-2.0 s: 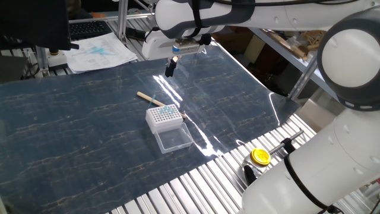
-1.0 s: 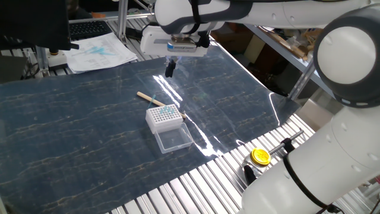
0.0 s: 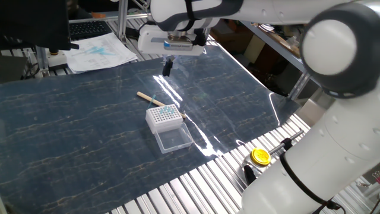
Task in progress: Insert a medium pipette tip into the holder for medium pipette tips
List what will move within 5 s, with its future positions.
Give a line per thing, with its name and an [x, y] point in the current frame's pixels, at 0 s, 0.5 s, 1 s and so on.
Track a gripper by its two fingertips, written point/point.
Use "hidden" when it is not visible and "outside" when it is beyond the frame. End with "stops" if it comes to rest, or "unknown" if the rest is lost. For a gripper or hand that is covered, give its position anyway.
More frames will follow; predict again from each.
gripper: [165, 76]/[165, 76] [162, 74]/[162, 74] [162, 75]/[162, 75] [161, 74]/[161, 74] [161, 75]/[161, 75] [161, 75]/[161, 75] [161, 75]/[161, 75] [161, 76]/[161, 76] [160, 79]/[160, 79] [159, 82]/[159, 82] [158, 85]/[158, 85]

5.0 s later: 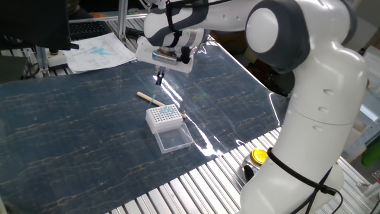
gripper: [158, 85]/[158, 85] [159, 87]/[159, 87] [159, 89]/[159, 89] [160, 90]/[160, 90] [159, 90]/[159, 90] [158, 89]/[158, 89] [157, 89]/[157, 89] [157, 90]/[157, 90] stops

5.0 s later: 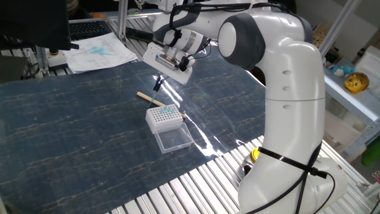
gripper: [155, 92]/[155, 92] [155, 92]/[155, 92] [155, 92]/[155, 92] [155, 92]/[155, 92] [155, 92]/[155, 92] [163, 98]/[147, 88] [163, 100]/[146, 90] [161, 101]/[145, 91] stops

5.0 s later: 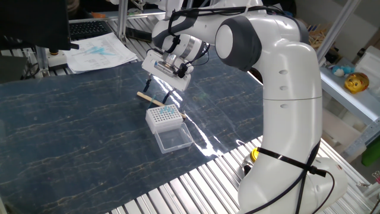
translucent blue pipette tip: [151, 102] [151, 102] [151, 102] [151, 102] [151, 102] [151, 102] [151, 102] [152, 95] [153, 87] [155, 82] [158, 80]
gripper: [162, 103]/[146, 94] [162, 103]/[146, 94] [163, 103]/[146, 94] [163, 103]/[146, 94] [163, 103]/[146, 94] [163, 103]/[146, 94] [154, 98]/[154, 97] [155, 90]/[154, 90] [156, 82]/[156, 82] [158, 77]/[158, 76] [161, 73]/[160, 73]

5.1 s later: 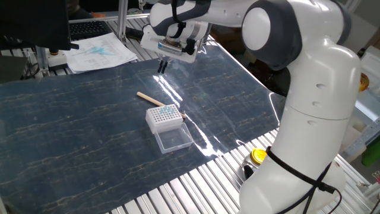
translucent blue pipette tip: [159, 79] [160, 79] [163, 80] [163, 82] [163, 82] [164, 83] [165, 82] [166, 85] [164, 90] [161, 94] [160, 95]
gripper: [161, 73]/[161, 73] [162, 73]/[161, 73] [163, 74]/[163, 73] [164, 75]/[163, 75] [164, 75]/[163, 75] [164, 75]/[163, 75] [166, 74]/[165, 74] [166, 81]/[165, 81] [165, 85]/[164, 85] [163, 88]/[162, 88] [160, 90]/[159, 90]

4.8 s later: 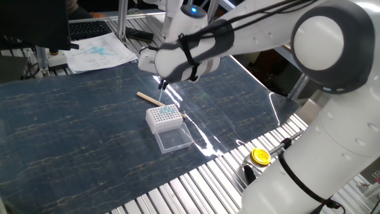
translucent blue pipette tip: [161, 95] [158, 96] [157, 97] [156, 98] [156, 99] [155, 99] stops
gripper: [162, 89]/[161, 89] [160, 90]/[159, 90] [159, 91]/[158, 91] [158, 92]/[158, 92] [158, 93]/[157, 93] [157, 93]/[156, 93] stops

